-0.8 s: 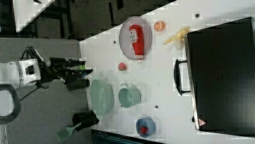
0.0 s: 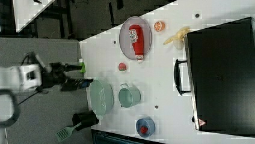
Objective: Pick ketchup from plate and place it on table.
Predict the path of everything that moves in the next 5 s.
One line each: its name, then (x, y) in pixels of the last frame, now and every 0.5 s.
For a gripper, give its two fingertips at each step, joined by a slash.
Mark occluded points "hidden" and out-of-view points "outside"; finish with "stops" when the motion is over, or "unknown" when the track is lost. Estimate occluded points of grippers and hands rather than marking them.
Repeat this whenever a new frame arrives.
red ketchup bottle: (137, 42) (137, 42) (137, 42) (137, 42) (136, 41) (136, 40) (130, 41) (123, 42) (117, 46) (114, 60) (127, 72)
black robot gripper: (93, 81)/(82, 68) (111, 72)/(102, 64) (129, 64)/(122, 60) (139, 50)/(132, 49) (143, 44)/(134, 43) (147, 43)/(135, 43) (140, 44)/(129, 43) (132, 46)/(121, 44) (126, 51)/(115, 49) (125, 65)/(112, 63) (137, 78)/(124, 75)

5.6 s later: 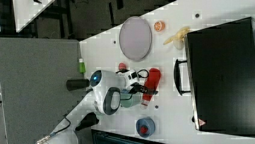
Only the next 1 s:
red ketchup bottle: (151, 87) (154, 89) (156, 91)
black robot gripper: (158, 93)/(146, 89) (148, 84)/(135, 78) (142, 78)/(129, 72)

